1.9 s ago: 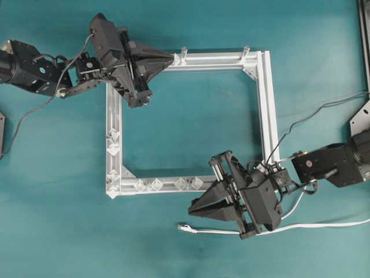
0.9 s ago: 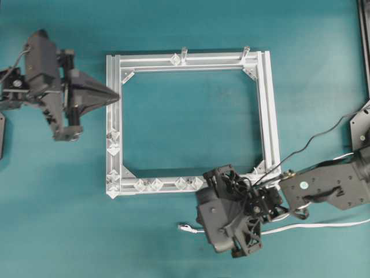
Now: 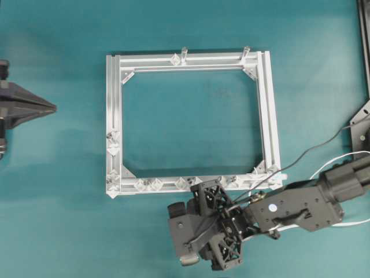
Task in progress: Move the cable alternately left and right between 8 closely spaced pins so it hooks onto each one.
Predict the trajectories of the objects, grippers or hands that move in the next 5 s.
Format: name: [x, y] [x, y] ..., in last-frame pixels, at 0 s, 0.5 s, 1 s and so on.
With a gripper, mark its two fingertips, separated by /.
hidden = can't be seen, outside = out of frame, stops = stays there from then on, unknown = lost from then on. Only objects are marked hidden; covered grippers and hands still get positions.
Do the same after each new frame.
white cable: [289, 226] [289, 226] [289, 226] [289, 226] [293, 223] [298, 219] [304, 215] [304, 211] [304, 208] [304, 207] [303, 205]
left gripper: [57, 107]/[57, 109] [47, 109]/[47, 111] [43, 110]/[43, 112] stops
right gripper: [205, 222]/[207, 228] [203, 222]/[207, 232] [202, 220]/[207, 236] [205, 224]/[207, 232] [217, 228]/[217, 231] [234, 231]/[233, 234] [264, 210]/[261, 213] [272, 196]/[269, 199] [265, 186]/[262, 189] [262, 182]/[259, 185] [261, 176]/[259, 179]

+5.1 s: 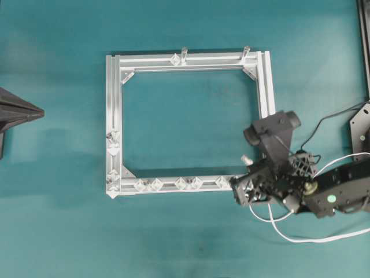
white cable: [302, 204] [301, 199] [298, 197] [295, 197] [291, 197] [291, 197] [291, 197] [291, 197] [291, 198] stops
right gripper: [261, 174]/[258, 177] [263, 158]/[260, 160] [253, 154]/[250, 156] [236, 158]/[232, 160] [219, 162]/[216, 164] [219, 178]/[215, 180] [219, 183]/[216, 185] [219, 185]/[216, 187] [220, 187]/[216, 189] [223, 195]/[219, 197] [226, 215]/[223, 217]

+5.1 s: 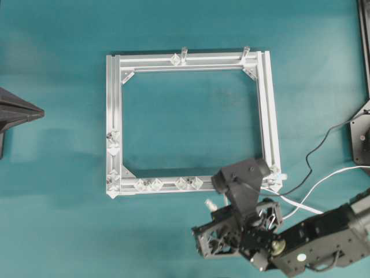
white cable: [291, 201] [289, 202] [284, 201] [280, 200] [279, 198] [279, 196] [279, 195] [279, 195] [279, 195] [277, 193] [275, 191]
right gripper: [227, 220]/[223, 221] [220, 229]/[216, 230] [201, 230]/[198, 231] [186, 229]/[183, 231] [180, 214]/[177, 216] [180, 198]/[176, 199] [179, 190]/[176, 192] [179, 190]/[176, 192] [179, 190]/[176, 191] [176, 176]/[173, 178] [173, 161]/[169, 162]

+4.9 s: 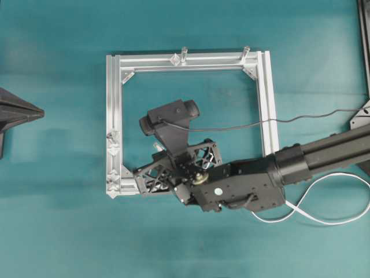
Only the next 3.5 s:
white cable: [275, 192] [272, 190] [261, 188] [257, 189] [260, 191] [261, 193] stops
right gripper: [174, 163]/[171, 164] [168, 152]/[165, 153] [150, 148]/[146, 149] [140, 156]/[137, 158] [142, 169]/[139, 171] [144, 181]/[141, 183] [145, 184]/[142, 186] [146, 189]/[143, 191]

